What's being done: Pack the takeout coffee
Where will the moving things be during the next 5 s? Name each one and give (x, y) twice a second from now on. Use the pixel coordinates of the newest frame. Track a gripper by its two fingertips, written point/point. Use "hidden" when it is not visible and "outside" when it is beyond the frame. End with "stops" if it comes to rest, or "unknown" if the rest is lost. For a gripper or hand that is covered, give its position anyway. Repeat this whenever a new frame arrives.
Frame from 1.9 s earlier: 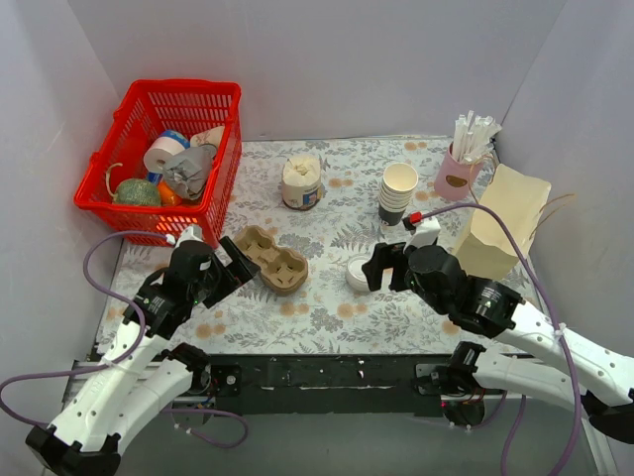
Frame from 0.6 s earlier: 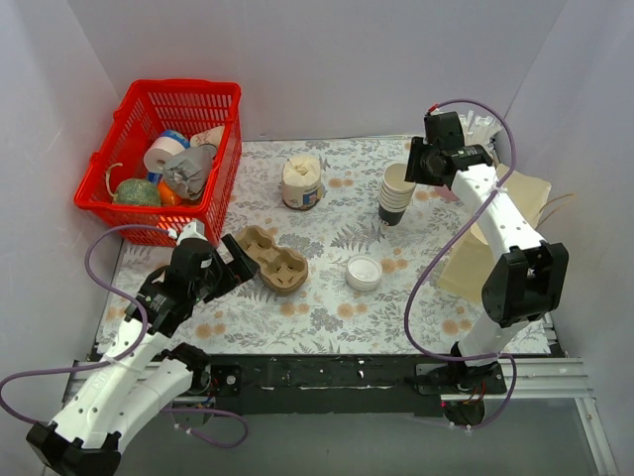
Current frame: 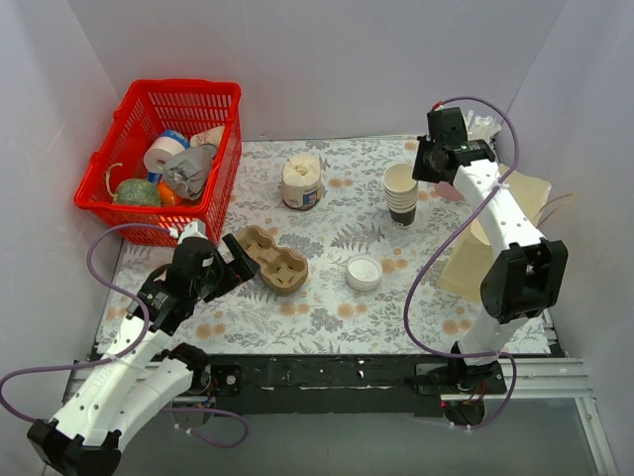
dark paper cup: (400, 187) (396, 180) (391, 185) (387, 188) (383, 191) (384, 191) (384, 181) (395, 155) (385, 176) (338, 274) (325, 301)
stack of paper cups: (400, 197) (396, 189) (388, 196) (384, 199) (380, 202) (382, 202) (383, 197) (388, 196) stops
robot's left gripper: (228, 282)/(258, 265) (229, 281)/(259, 264) (253, 261)/(279, 245) (327, 203)/(347, 185) (346, 204)/(364, 186) (351, 207)/(369, 190) (350, 207)/(370, 190) (358, 191)/(378, 175) (335, 194)/(360, 178) (252, 250)/(277, 236) (246, 269)/(272, 252)
robot's right gripper: (419, 177)/(419, 177) (415, 169)/(415, 169) (411, 177)/(411, 177) (405, 177)/(405, 177) (402, 181)/(402, 181) (401, 181)/(401, 181) (399, 172)/(399, 172) (413, 140)/(413, 140) (420, 159)/(420, 159) (343, 284)/(343, 284) (337, 286)/(342, 284)

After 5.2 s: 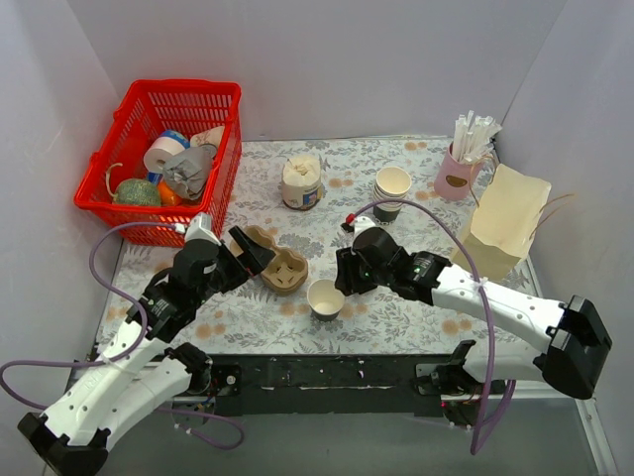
white plastic lid: hidden (364, 270) (364, 270) (364, 270) (363, 270) (362, 269) (356, 265) (335, 261) (320, 291) (315, 287) (308, 291)
robot's left gripper: (246, 269)/(273, 252) (244, 271)/(271, 255) (241, 274)/(269, 257) (241, 275)/(269, 257) (241, 275)/(268, 257) (242, 275)/(269, 257) (252, 273)/(280, 257) (278, 271)/(298, 272) (287, 286)/(298, 297) (297, 277)/(294, 301) (305, 275)/(297, 297)
robot's right gripper: (336, 284)/(349, 279) (354, 261)/(365, 255) (347, 270)/(354, 266) (348, 272)/(353, 270) (350, 272)/(351, 271) (350, 267)/(350, 267) (352, 263)/(352, 263) (329, 258)/(329, 258) (325, 284)/(325, 284) (328, 276)/(328, 276) (322, 281)/(322, 281)

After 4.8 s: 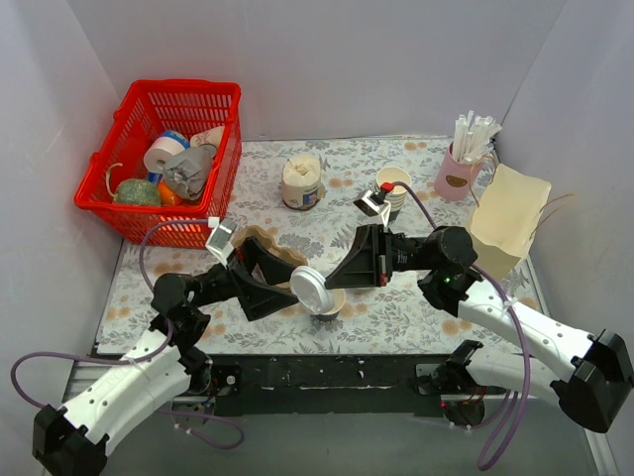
white plastic lid: (311, 290) (304, 293) (302, 284) (312, 276) (316, 273) (322, 274) (328, 289) (335, 290) stops
robot's left gripper: (304, 273)/(298, 297) (296, 286)/(293, 293) (297, 283)/(295, 287) (308, 272)/(308, 273) (311, 270)/(311, 270) (309, 272)/(312, 273) (288, 286)/(305, 280) (287, 295)/(308, 286) (297, 296)/(319, 287) stops
robot's right gripper: (324, 281)/(324, 281) (321, 280)/(321, 280) (318, 267)/(317, 264) (337, 260)/(349, 251) (324, 282)/(329, 276) (330, 278)/(331, 277) (334, 301)/(335, 302) (339, 298)/(341, 299) (342, 296)/(345, 298) stops

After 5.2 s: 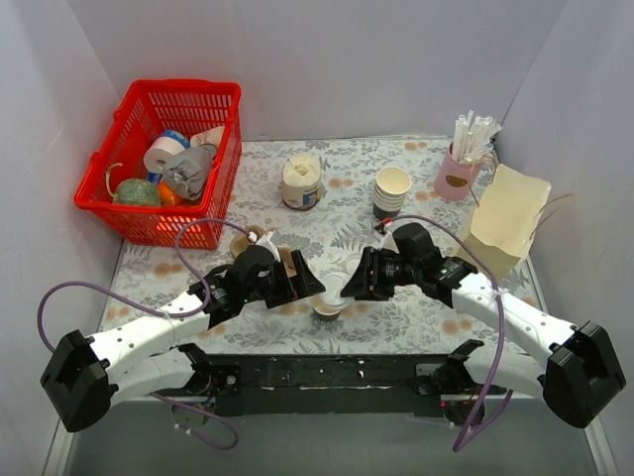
white plastic lid: (335, 291) (334, 291) (331, 294) (326, 296) (325, 296) (324, 296) (322, 298) (320, 301) stops
robot's left gripper: (297, 296)/(324, 288) (299, 295)/(326, 285) (301, 296)/(328, 286) (302, 297)/(328, 286) (299, 297)/(323, 288) (299, 297)/(322, 289) (300, 297)/(322, 289) (300, 298)/(322, 289) (301, 298)/(322, 290) (302, 299)/(316, 293) (302, 297)/(310, 294)
robot's right gripper: (341, 292)/(350, 296) (341, 294)/(351, 297) (337, 297)/(347, 299) (333, 299)/(345, 300) (332, 302)/(346, 302) (331, 292)/(347, 293) (329, 293)/(344, 293) (327, 297)/(339, 297) (327, 298)/(337, 297) stops

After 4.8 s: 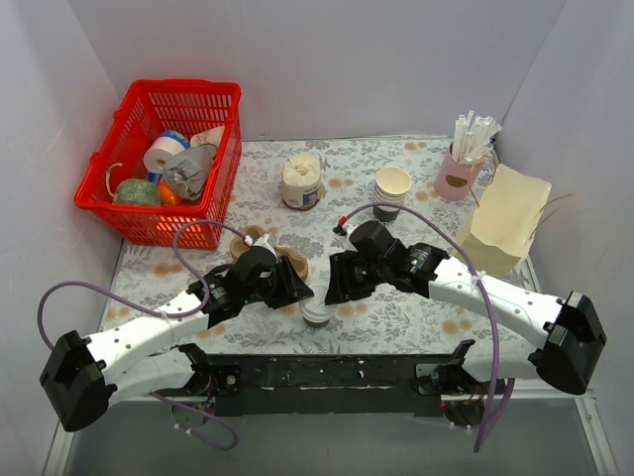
robot's left gripper: (303, 297)/(312, 293) (301, 298)/(309, 295) (301, 299)/(309, 295) (291, 307)/(316, 295) (292, 311)/(318, 297) (294, 312)/(321, 298) (304, 314)/(326, 299) (304, 316)/(323, 302) (307, 314)/(321, 304) (305, 314)/(315, 306) (307, 313)/(315, 306)
robot's right gripper: (325, 301)/(335, 298) (326, 292)/(344, 287) (324, 303)/(339, 301) (325, 302)/(332, 302) (330, 298)/(336, 298) (331, 293)/(342, 293) (331, 297)/(342, 297) (329, 300)/(340, 298) (330, 305)/(341, 303) (328, 303)/(336, 301) (330, 300)/(336, 298)

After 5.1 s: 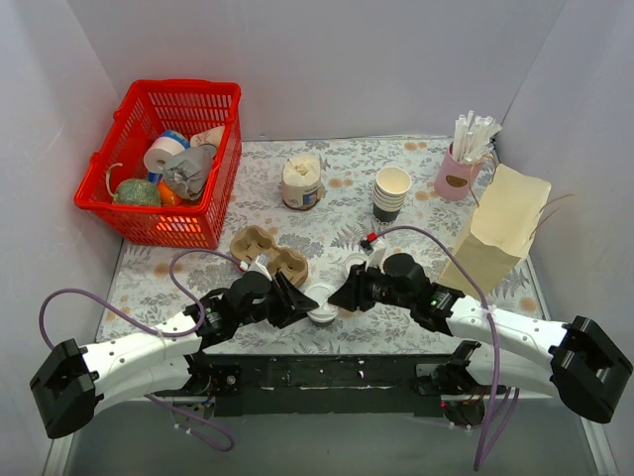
robot's left gripper: (307, 313)/(315, 306) (306, 312)/(315, 304) (302, 314)/(319, 302) (289, 312)/(315, 296) (286, 301)/(313, 286) (291, 298)/(310, 286) (303, 295)/(310, 289) (304, 298)/(310, 292) (303, 305)/(312, 296) (287, 306)/(313, 290) (290, 307)/(316, 292)
robot's right gripper: (330, 298)/(336, 296) (328, 292)/(334, 287) (331, 290)/(340, 283) (324, 293)/(341, 285) (321, 293)/(339, 287) (324, 286)/(338, 284) (323, 288)/(334, 287) (323, 289)/(332, 288) (315, 291)/(331, 286) (317, 285)/(341, 279) (325, 300)/(347, 300)

